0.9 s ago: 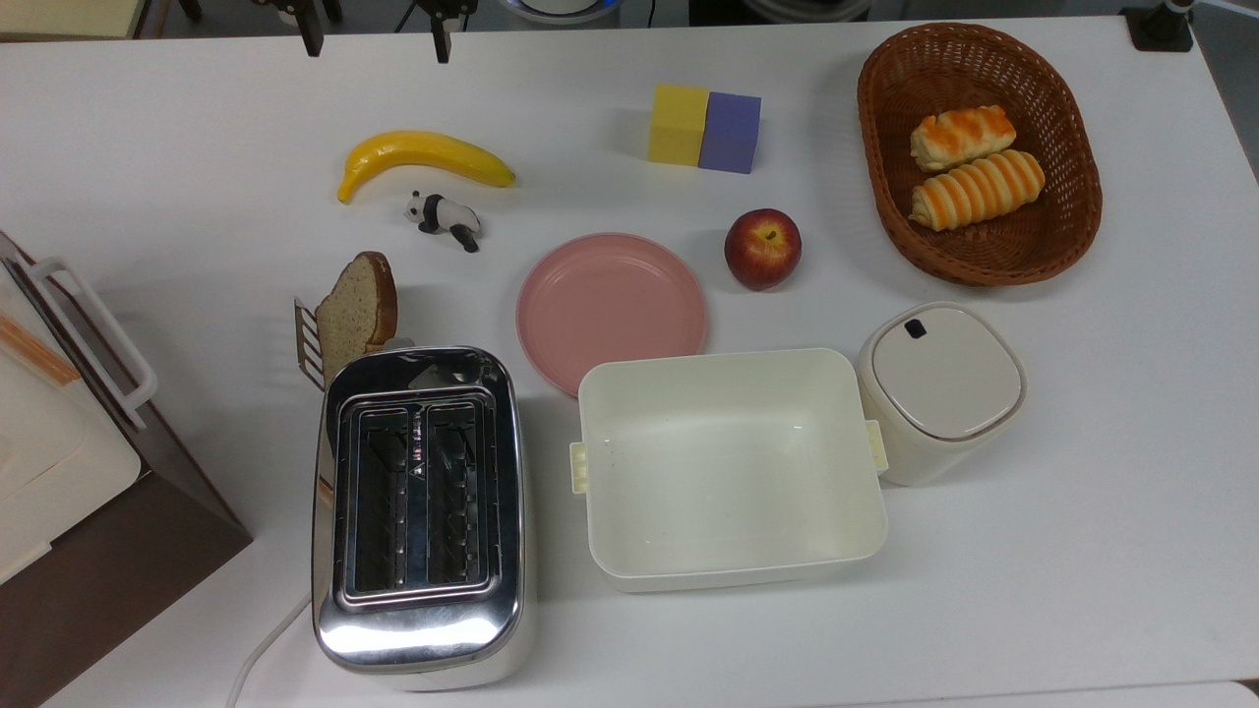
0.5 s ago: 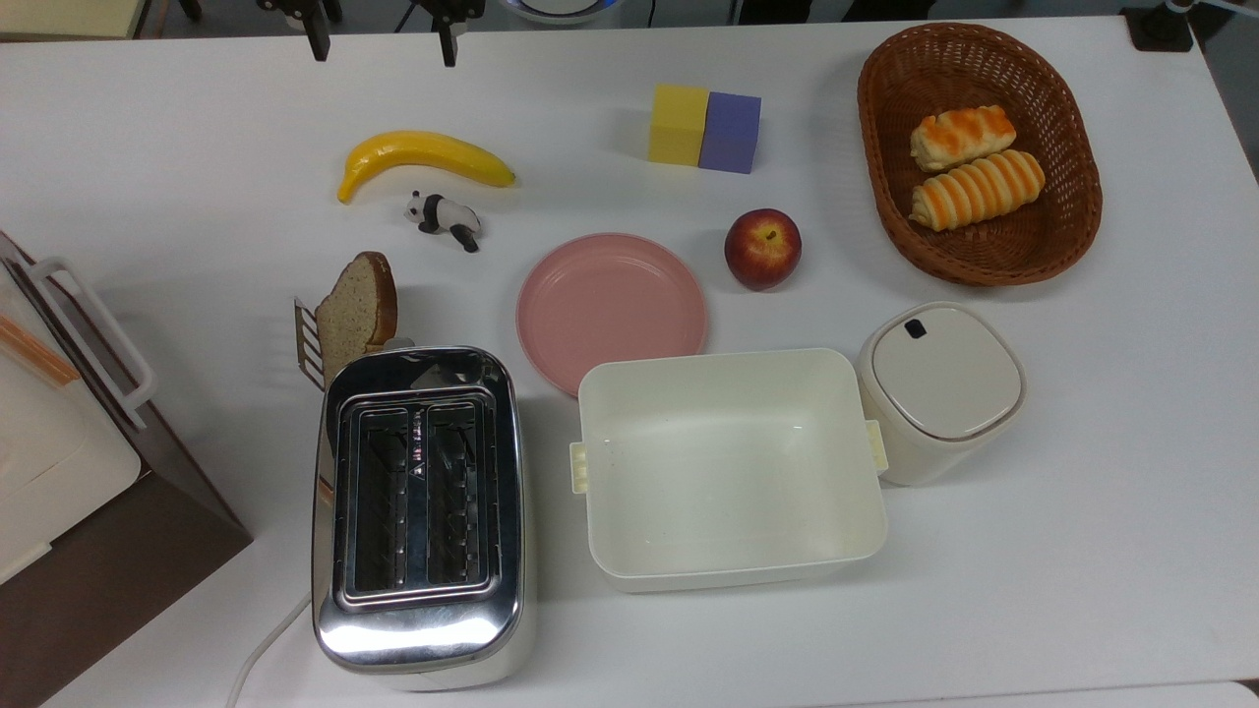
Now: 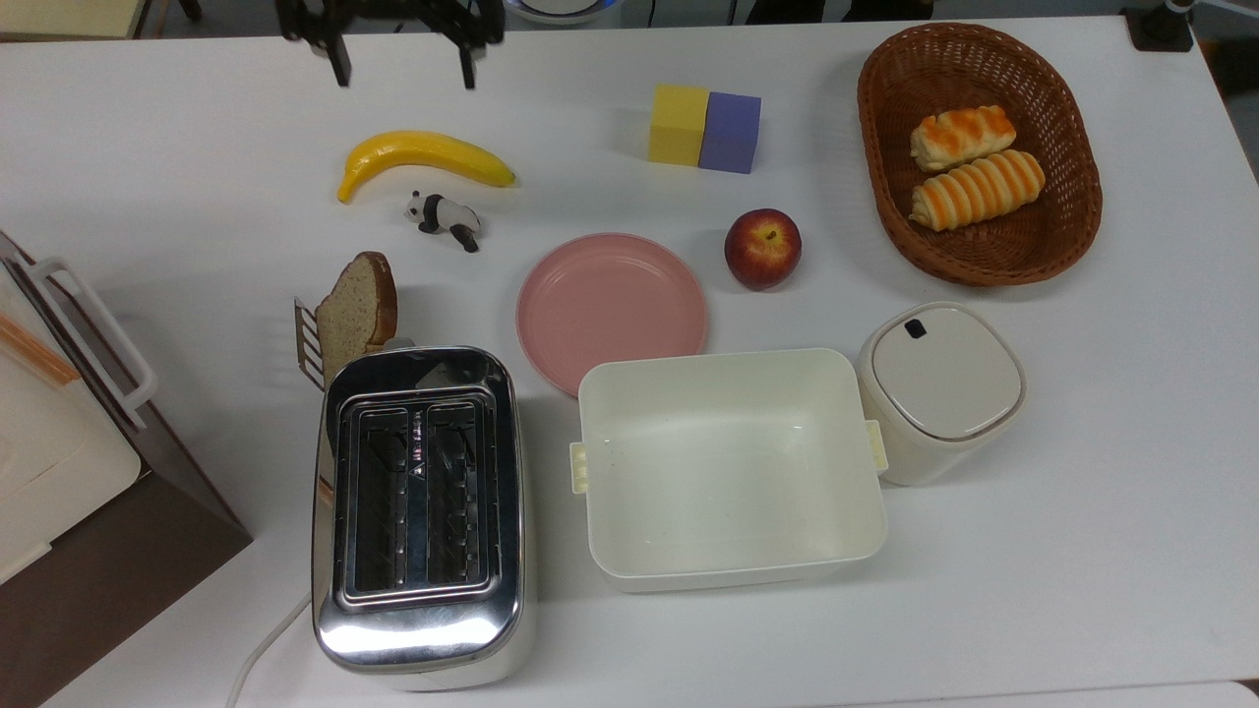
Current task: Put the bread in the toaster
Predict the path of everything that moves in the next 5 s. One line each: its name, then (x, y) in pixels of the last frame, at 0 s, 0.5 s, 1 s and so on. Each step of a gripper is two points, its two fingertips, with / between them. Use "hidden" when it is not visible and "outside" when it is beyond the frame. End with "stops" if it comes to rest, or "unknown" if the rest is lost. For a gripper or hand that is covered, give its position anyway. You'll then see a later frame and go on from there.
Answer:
slice of brown bread: (356, 323) (356, 323) (356, 323) (356, 323) (356, 323) (354, 324) (343, 328) (260, 290) (250, 284) (331, 330) (395, 344)
metal wire toast rack: (334, 344) (334, 344) (334, 344) (334, 344) (334, 344) (335, 342) (336, 340) (316, 344) (305, 346) stops
gripper: (353, 82)/(468, 84) (396, 194)/(501, 194) (356, 216)/(459, 220) (339, 258)/(438, 262) (324, 281)/(421, 285) (351, 292)/(396, 294) (366, 294)/(378, 295) (271, 246)/(283, 248) (217, 167)/(230, 170) (342, 259)/(356, 261) (392, 259)/(407, 260)

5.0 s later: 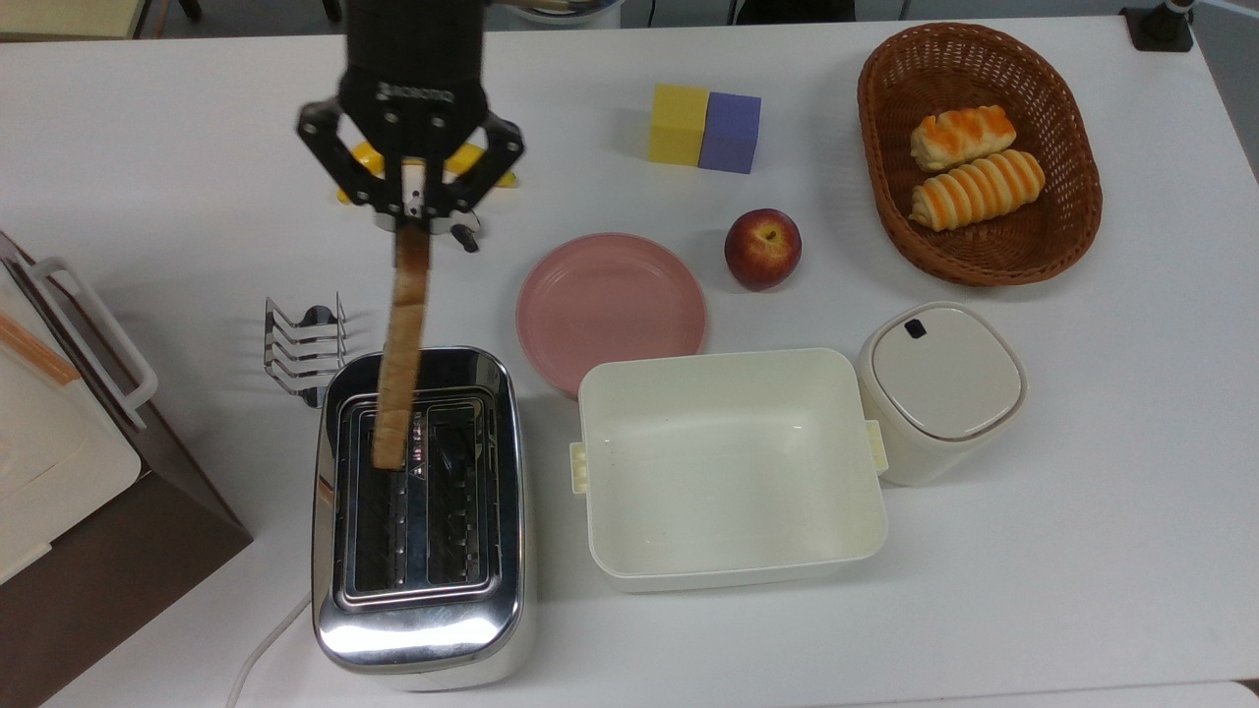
slice of brown bread: (401, 344) (470, 372) (453, 394) (464, 409) (478, 424) (482, 431) (480, 431) (478, 435) (471, 436) (449, 442) (463, 490)
gripper: (401, 262)/(416, 263) (470, 293)/(484, 293) (451, 318)/(465, 318) (459, 337)/(472, 337) (398, 329)/(509, 330) (380, 327)/(496, 329) (377, 327)/(492, 330) (375, 332)/(494, 335) (370, 331)/(489, 334) (337, 330)/(457, 336) (328, 326)/(450, 331)

